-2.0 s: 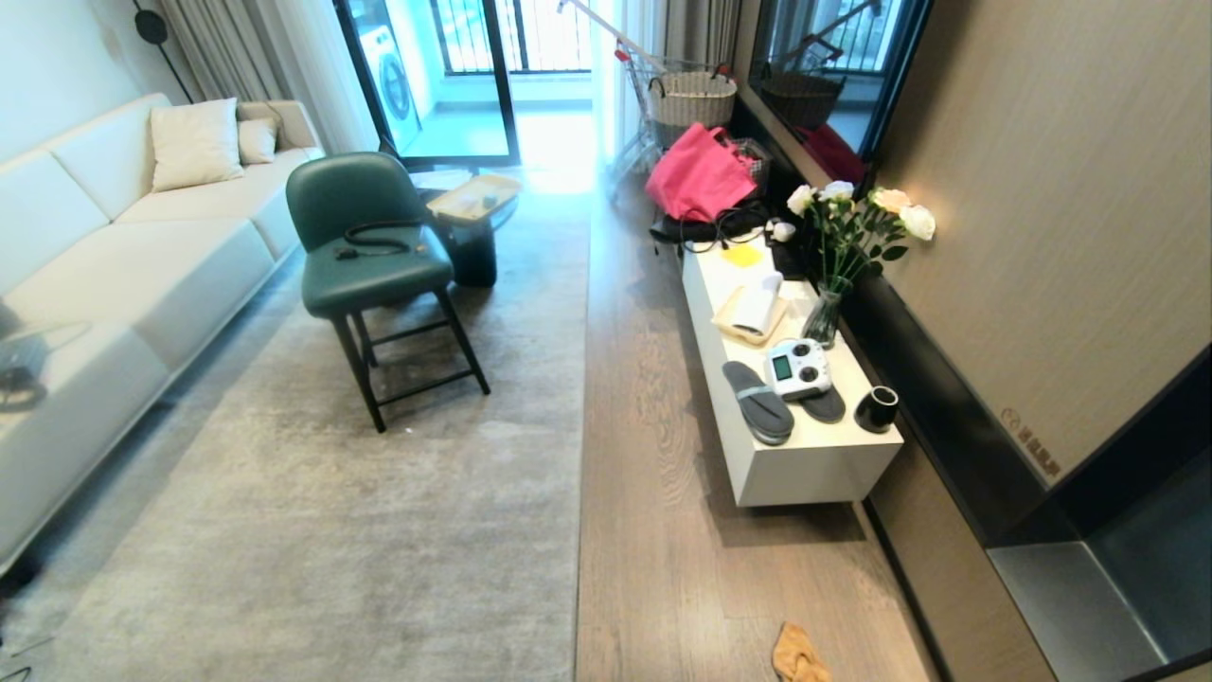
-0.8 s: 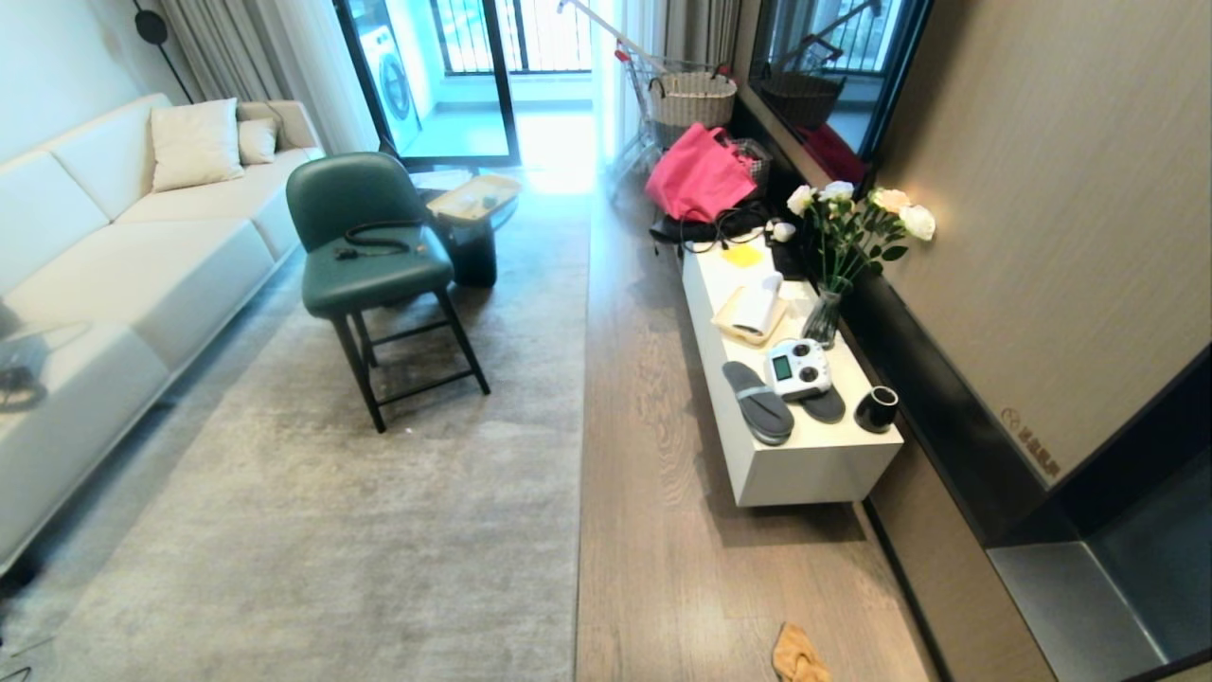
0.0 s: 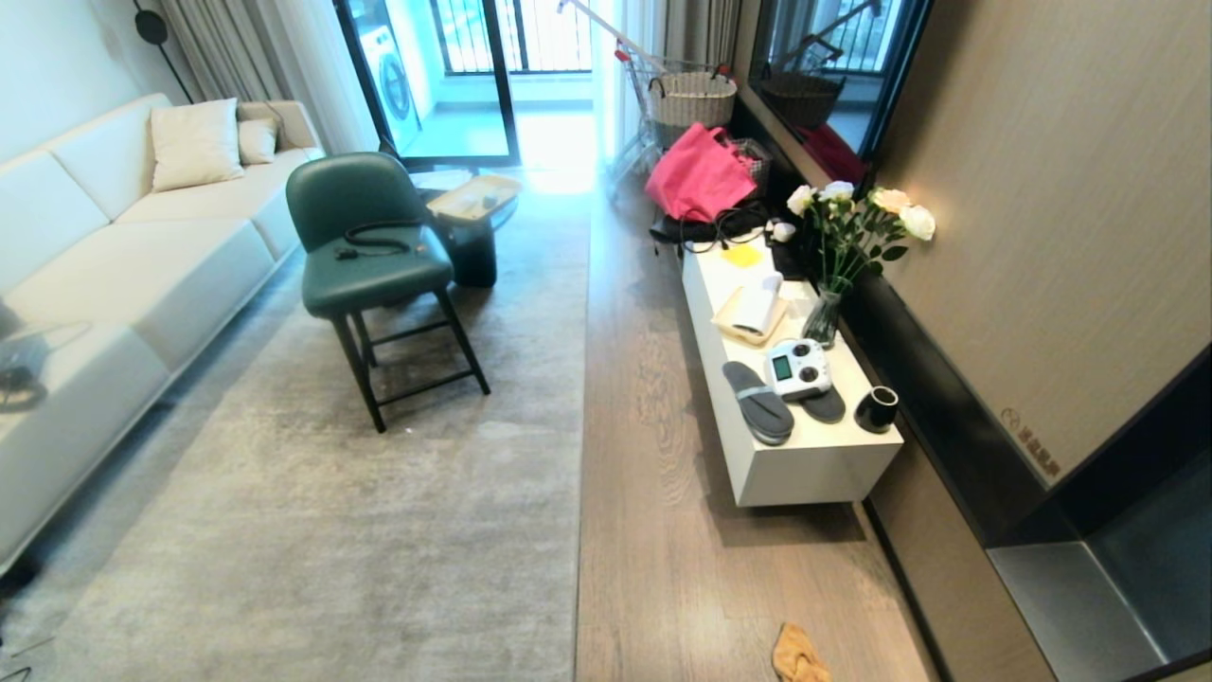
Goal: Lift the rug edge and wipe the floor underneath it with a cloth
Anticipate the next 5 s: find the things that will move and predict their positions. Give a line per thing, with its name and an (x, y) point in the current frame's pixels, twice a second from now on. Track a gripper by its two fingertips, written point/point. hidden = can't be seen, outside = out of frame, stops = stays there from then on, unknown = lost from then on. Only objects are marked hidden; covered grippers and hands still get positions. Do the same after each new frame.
orange cloth: (803, 669) (803, 669) (804, 668) (806, 667) (808, 666) (811, 663) (815, 660) (820, 657) (828, 650) (840, 644) (852, 635)

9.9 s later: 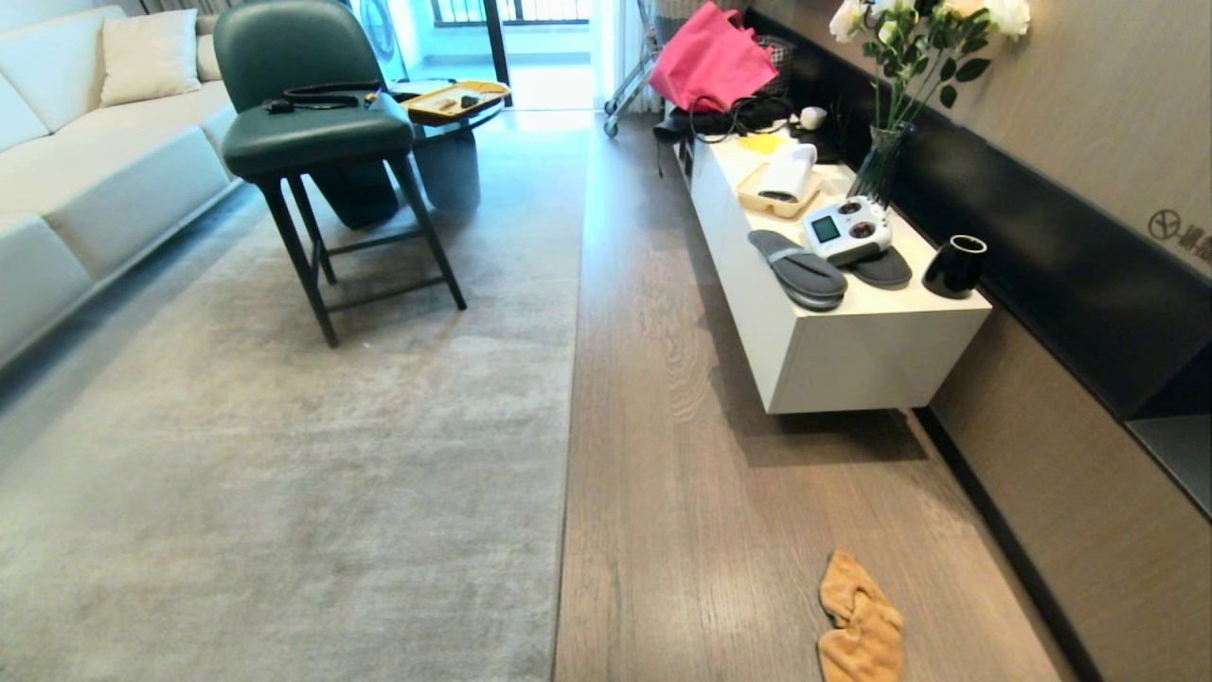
orange cloth: (864, 625) (864, 625) (864, 611) (865, 591) (869, 563) (875, 539) (881, 514) (892, 491) (905, 470) (922, 448) (941, 428)

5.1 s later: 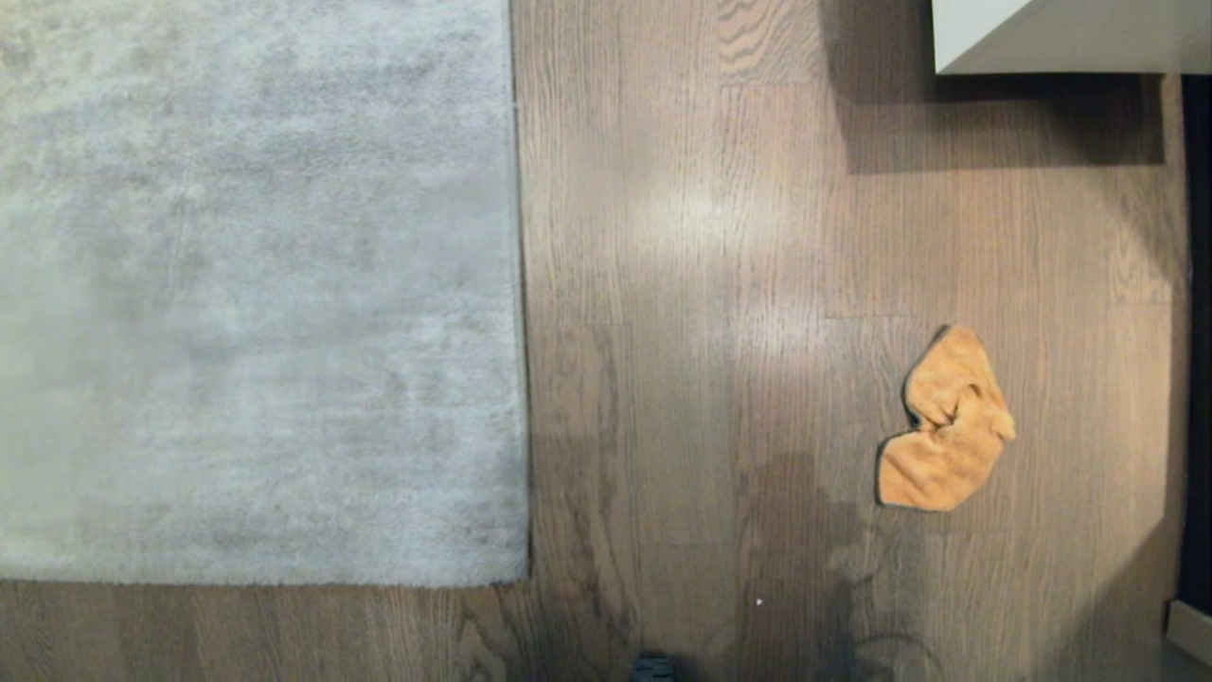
orange cloth: (947, 422) (973, 403) (1000, 388) stops

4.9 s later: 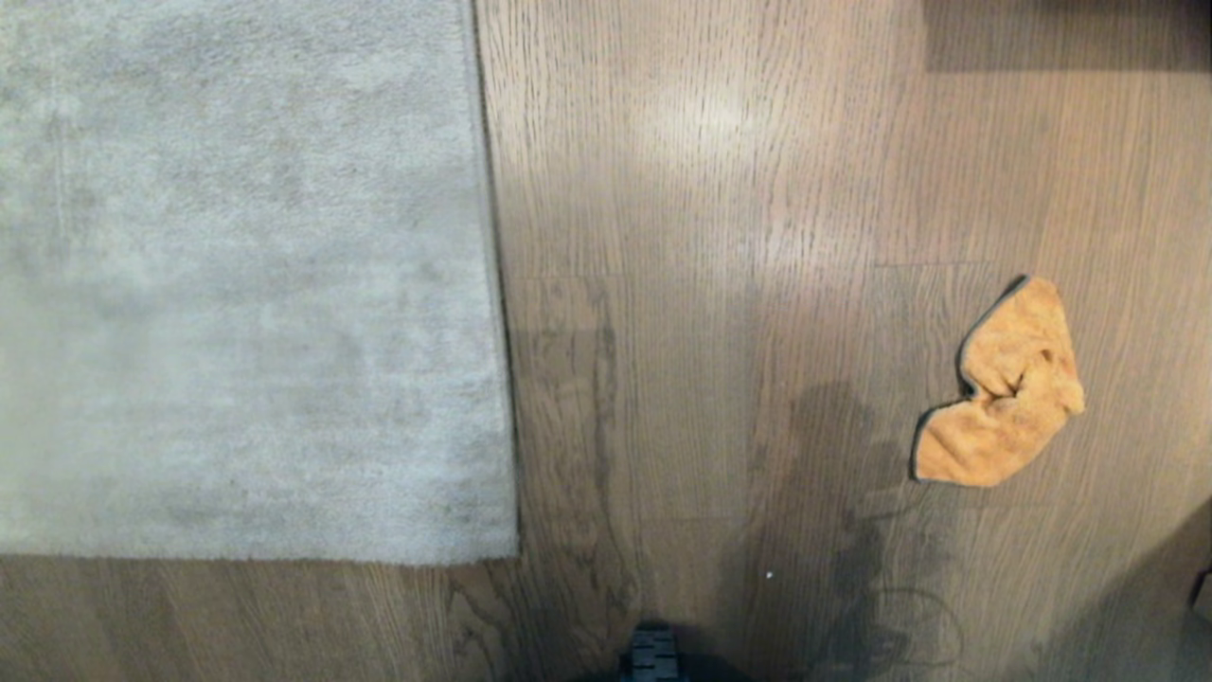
robot's right gripper: outside outside (1157, 650)/(1160, 649) (1075, 560)/(1077, 560) (1077, 537)/(1079, 537) (1096, 520)/(1098, 520) (1089, 529)/(1115, 529) (1083, 519)/(1171, 526) (1081, 525)/(1192, 544) (1058, 504)/(1171, 522) (1059, 475)/(1175, 492)

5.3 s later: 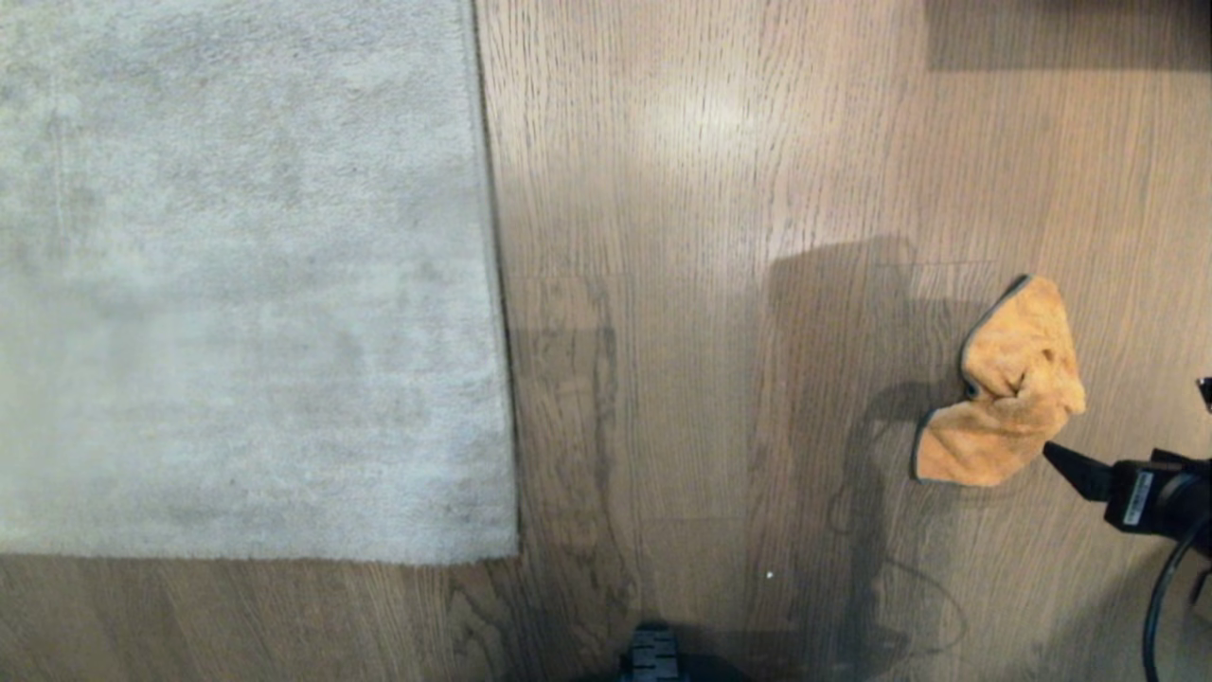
orange cloth: (1002, 386) (1002, 386) (1002, 386) (1002, 386) (1002, 386) (999, 385) (995, 383) (999, 381) (1007, 379) (1020, 377) (1036, 374)
robot's right gripper: (1059, 449)/(1176, 462) (1049, 426)/(1162, 439) (1041, 408)/(1151, 421) (1021, 409)/(1123, 420) (1002, 397)/(1099, 407) (987, 386)/(1079, 395) (984, 381)/(1071, 389) (1005, 379)/(1054, 383) (1030, 380)/(1044, 381) (1050, 378)/(1064, 379) (1073, 375)/(1088, 376)

